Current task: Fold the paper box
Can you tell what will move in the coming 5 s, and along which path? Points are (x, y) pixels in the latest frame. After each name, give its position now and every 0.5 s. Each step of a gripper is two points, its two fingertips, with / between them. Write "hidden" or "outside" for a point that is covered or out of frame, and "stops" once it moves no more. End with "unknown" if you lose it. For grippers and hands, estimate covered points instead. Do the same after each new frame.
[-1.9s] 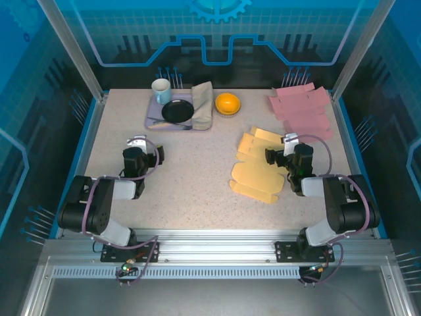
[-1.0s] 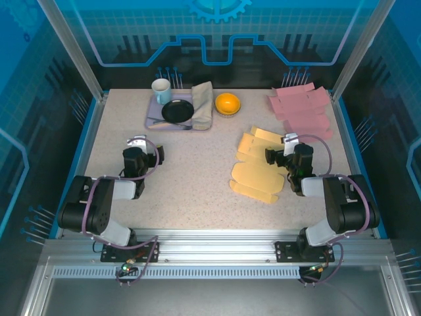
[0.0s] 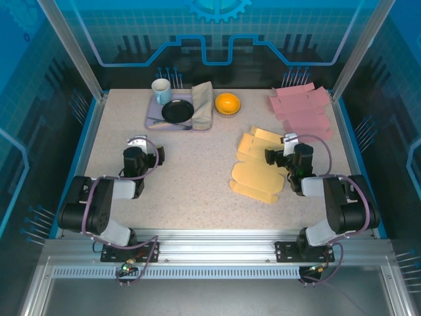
yellow paper box: (262, 163) (262, 163) (262, 163) (260, 164) (256, 167) (252, 169) (248, 172) (247, 172) (247, 172) (239, 165) (228, 155)
robot's left gripper: (136, 149)/(158, 148) (124, 130)/(147, 120) (150, 149)/(171, 141) (167, 153)/(188, 148) (176, 155)/(196, 151) (193, 158)/(214, 155) (207, 163)/(228, 161) (209, 169)/(229, 165) (211, 166)/(224, 164) (215, 154)/(215, 154) (202, 132)/(202, 132)
robot's right gripper: (269, 149)/(291, 144) (265, 125)/(288, 124) (258, 146)/(281, 147) (249, 153)/(270, 153) (228, 167)/(248, 161) (235, 150)/(257, 143) (255, 155)/(279, 148) (257, 157)/(280, 151) (255, 158)/(278, 152) (252, 156)/(274, 150) (255, 116)/(264, 109)

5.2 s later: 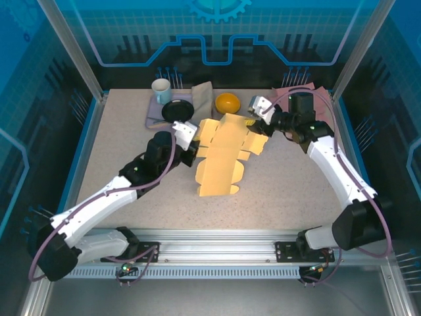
yellow paper box: (224, 151) (222, 147) (224, 146) (225, 147) (227, 148) (228, 149) (226, 155) (223, 161) (222, 167) stops
robot's left gripper: (197, 138)/(197, 138) (195, 137)/(195, 137) (196, 137)/(196, 137) (197, 138)/(197, 139) (192, 136)/(195, 139) (182, 123)/(198, 134) (199, 122)/(212, 138) (209, 130)/(218, 146) (218, 144)/(218, 144) (216, 144)/(219, 149) (174, 146)/(190, 153)
robot's right gripper: (246, 121)/(249, 112) (247, 128)/(248, 116) (253, 120)/(254, 108) (251, 125)/(252, 117) (249, 124)/(249, 124) (252, 125)/(252, 125) (251, 131)/(251, 131) (247, 138)/(247, 138) (246, 140)/(246, 140) (246, 143)/(246, 143) (250, 135)/(250, 135)

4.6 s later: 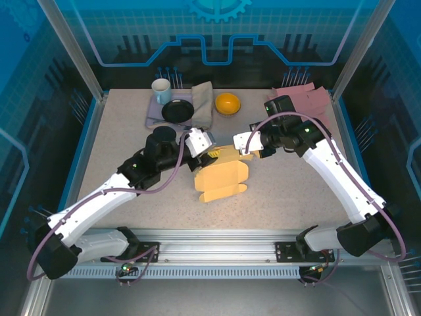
yellow paper box: (222, 170) (222, 166) (223, 162) (224, 159) (219, 162) (214, 165) (215, 169) (224, 174) (232, 181) (237, 188) (237, 185)
robot's left gripper: (212, 137)/(219, 151) (173, 151)/(189, 156) (167, 155)/(180, 153) (186, 158)/(197, 159) (190, 157)/(201, 160) (194, 153)/(199, 156) (201, 158)/(201, 159) (180, 148)/(193, 156) (173, 151)/(188, 154) (183, 162)/(193, 166) (187, 167)/(196, 171)
robot's right gripper: (246, 143)/(246, 143) (249, 136)/(249, 136) (248, 136)/(248, 136) (248, 136)/(248, 136) (245, 140)/(245, 140) (243, 148)/(243, 148) (245, 149)/(245, 149) (250, 141)/(250, 141) (243, 150)/(243, 150) (241, 153)/(241, 153) (241, 153)/(241, 153)

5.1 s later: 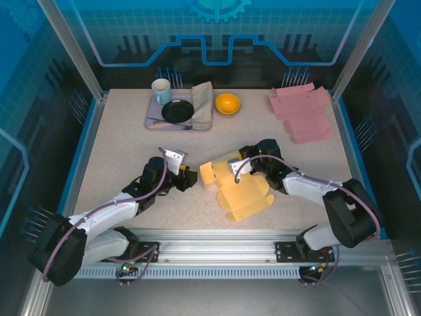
yellow paper box: (237, 184) (232, 175) (232, 175) (233, 175) (234, 175) (235, 175) (235, 175) (235, 175) (236, 175) (236, 175) (230, 176)
robot's left gripper: (189, 168)/(197, 172) (187, 169)/(196, 173) (184, 167)/(193, 170) (188, 168)/(196, 172) (196, 165)/(203, 169) (202, 167)/(209, 171) (203, 170)/(212, 175) (207, 166)/(216, 170) (209, 162)/(219, 166) (207, 160)/(217, 163) (208, 159)/(210, 160)

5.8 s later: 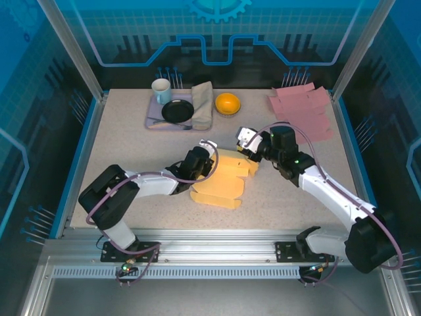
yellow paper box: (221, 178) (220, 180) (219, 181) (217, 181) (214, 182) (214, 182) (212, 181) (209, 180) (207, 178) (206, 172) (207, 169)
robot's left gripper: (204, 154)/(206, 155) (204, 157)/(206, 158) (202, 159)/(205, 160) (196, 162)/(201, 164) (197, 162)/(198, 162) (189, 164)/(198, 167) (187, 165)/(196, 167) (191, 162)/(192, 162) (187, 161)/(187, 161) (185, 150)/(186, 151) (186, 150)/(187, 150)
robot's right gripper: (239, 144)/(243, 135) (234, 150)/(237, 144) (232, 156)/(235, 150) (229, 157)/(232, 151) (229, 157)/(231, 151) (230, 156)/(232, 150) (229, 159)/(231, 153) (229, 161)/(231, 155) (233, 142)/(238, 137) (227, 138)/(234, 136) (224, 145)/(232, 146)

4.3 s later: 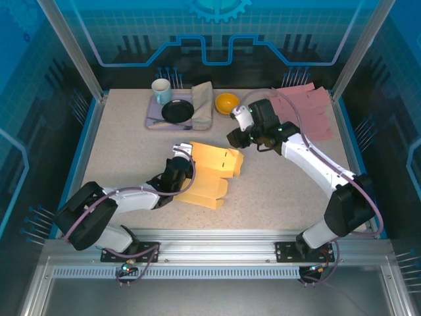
robot's right gripper: (230, 138)/(236, 134) (224, 145)/(232, 145) (223, 147)/(231, 150) (223, 140)/(230, 145) (229, 143)/(230, 144) (233, 141)/(237, 143) (230, 149)/(234, 149) (234, 154)/(238, 154) (229, 160)/(234, 161) (218, 156)/(222, 157) (213, 162)/(218, 163)

